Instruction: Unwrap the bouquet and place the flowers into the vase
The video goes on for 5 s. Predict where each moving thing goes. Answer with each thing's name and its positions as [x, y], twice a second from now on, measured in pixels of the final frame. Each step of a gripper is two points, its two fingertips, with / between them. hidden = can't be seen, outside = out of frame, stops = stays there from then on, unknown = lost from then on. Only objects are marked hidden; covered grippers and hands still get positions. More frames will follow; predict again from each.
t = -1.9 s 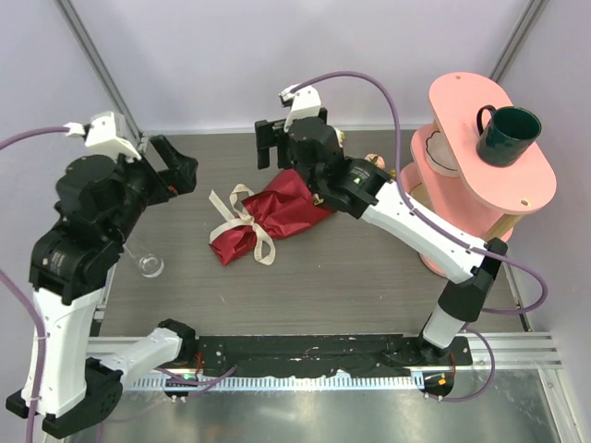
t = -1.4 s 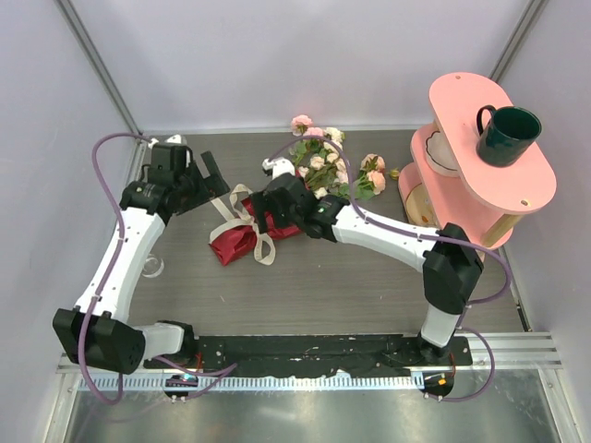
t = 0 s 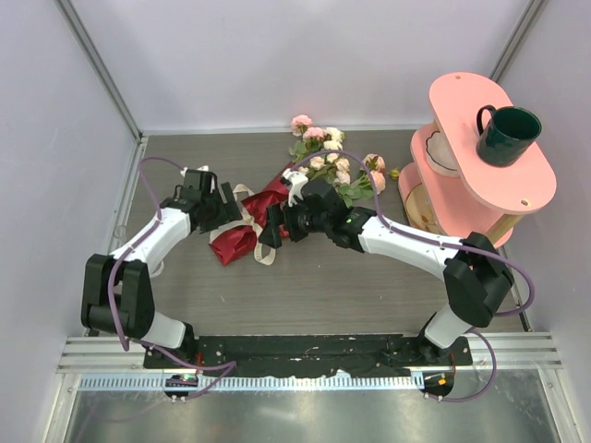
cream ribbon: [243, 223] [245, 223] [245, 224] [243, 227] [242, 228] [241, 226] [241, 223] [246, 229] [253, 242] [261, 258] [261, 262]
left gripper: [237, 212]/[220, 224] [234, 219]/[226, 224] [233, 219]/[229, 222] [239, 219]/[235, 221] [246, 221]/[242, 224] [247, 225]/[244, 228] [248, 229]/[245, 232] [254, 250]/[251, 254] [257, 248]/[252, 252] [256, 213]/[246, 220] [248, 206]/[233, 217]
right gripper: [268, 246]/[272, 213] [267, 247]/[272, 213] [264, 237]/[272, 209] [258, 222]/[269, 205] [254, 224]/[264, 209] [256, 222]/[265, 208] [258, 221]/[266, 207] [259, 220]/[265, 200] [261, 228]/[268, 203] [263, 246]/[272, 218] [257, 241]/[264, 219]

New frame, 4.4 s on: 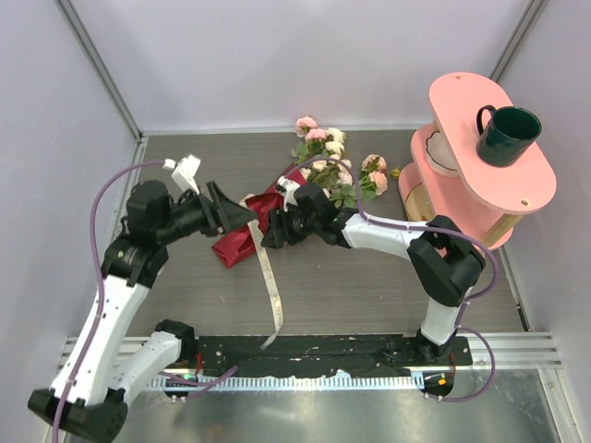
left gripper: [257, 215]/[248, 221] [250, 205]/[235, 216] [233, 210]/[222, 222] [244, 204]/[230, 213] [245, 204]/[231, 211] [246, 206]/[234, 211] [254, 215]/[235, 217] [254, 217]/[237, 221] [252, 215]/[238, 218] [247, 206]/[231, 212] [242, 193]/[222, 207]
right gripper: [263, 246]/[272, 218] [258, 243]/[266, 220] [255, 231]/[257, 221] [270, 249]/[273, 244] [278, 258]/[280, 254] stops

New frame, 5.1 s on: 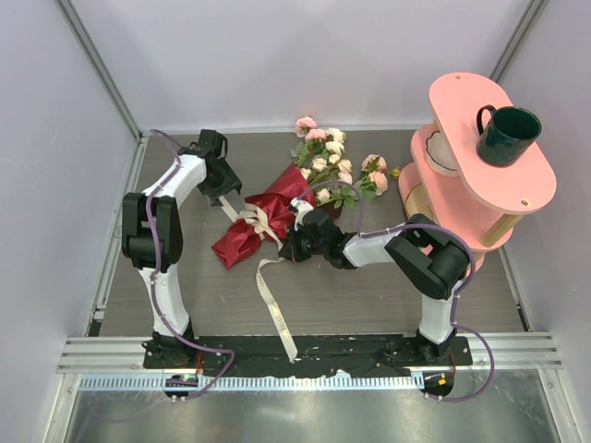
left gripper: [241, 189]/[219, 205] [244, 208]/[227, 225] [246, 206]/[239, 214] [237, 197]/[233, 203] [238, 203]/[230, 211] [239, 213]/[226, 223] [250, 221]/[237, 226] [262, 223]/[248, 222] [263, 223]/[247, 222] [259, 221]/[246, 221] [255, 218]/[244, 219]
right gripper: [280, 257]/[282, 253] [280, 257]/[282, 253] [280, 257]/[282, 253] [280, 257]/[282, 253] [280, 257]/[282, 253] [280, 255]/[282, 251] [281, 244]/[283, 240] [284, 240]/[286, 236] stops

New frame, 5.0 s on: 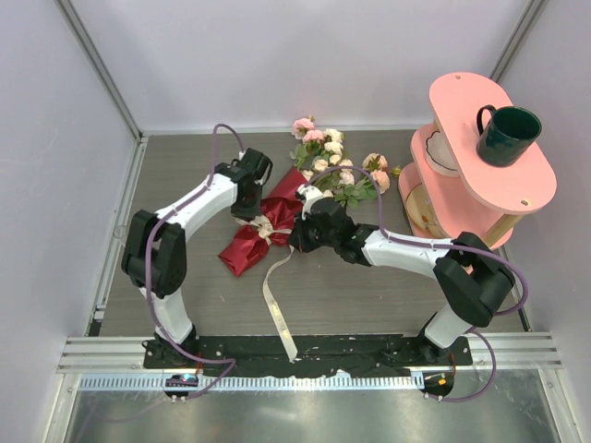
cream ribbon: [270, 269] [270, 269] [269, 269] [269, 265] [264, 258] [254, 246] [248, 239] [256, 249] [258, 254] stops
left gripper: [255, 218]/[245, 219] [253, 215]/[234, 216] [257, 215]/[234, 214] [242, 203]/[231, 205] [215, 193]/[211, 196] [173, 185]/[168, 187] [152, 178]/[148, 180] [200, 170]/[193, 173] [211, 170]/[193, 179] [248, 220]/[233, 228] [254, 247]/[242, 253]
right gripper: [287, 243]/[289, 239] [287, 243]/[289, 239] [287, 243]/[289, 239] [287, 243]/[289, 239] [286, 241]/[288, 238] [284, 238]/[285, 234] [281, 243]/[283, 239] [277, 277]/[279, 269] [272, 281]/[275, 263] [279, 243]/[283, 233] [269, 244]/[272, 234]

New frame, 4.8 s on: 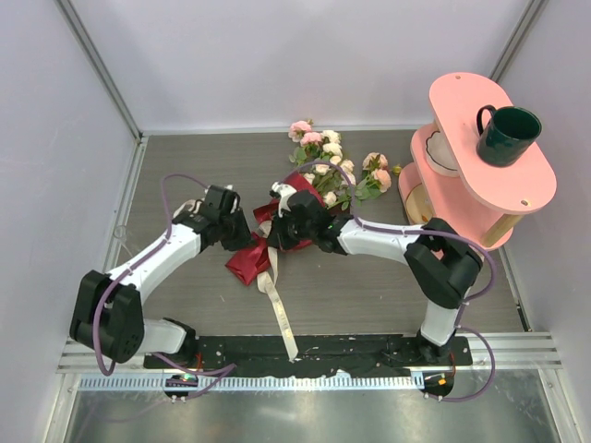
left gripper: [256, 243]/[243, 249] [252, 254]/[240, 259] [251, 254]/[239, 260] [250, 255]/[239, 260] [249, 257]/[238, 261] [249, 257]/[238, 262] [258, 251]/[243, 258] [261, 255]/[243, 262] [260, 260]/[241, 266] stops
right gripper: [268, 245]/[272, 234] [271, 242]/[272, 233] [267, 246]/[265, 235] [263, 245]/[259, 235] [265, 240]/[263, 232] [271, 235]/[270, 229] [269, 237]/[268, 229] [262, 236]/[259, 227] [258, 234]/[253, 225] stops

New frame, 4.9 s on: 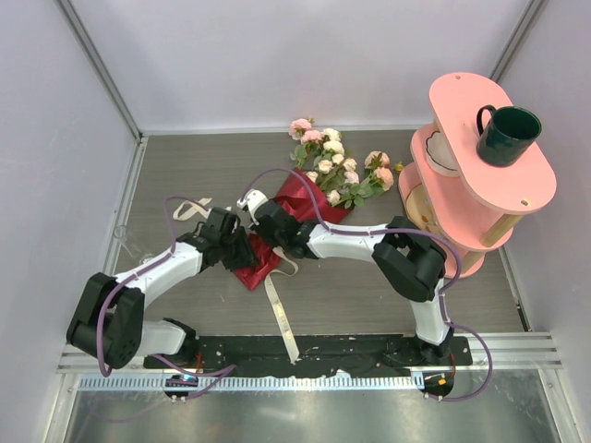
cream ribbon: [260, 255] [259, 254] [259, 253] [259, 253] [259, 253] [259, 253] [259, 252] [263, 239] [282, 191] [370, 195] [450, 226]
right gripper: [256, 234]/[251, 226] [254, 229]/[249, 222] [252, 225]/[248, 220] [250, 226]/[246, 220] [249, 227]/[244, 220] [248, 227]/[243, 220] [248, 221]/[245, 216] [257, 194]/[253, 187] [297, 129]/[295, 123] [443, 120]/[442, 115] outside

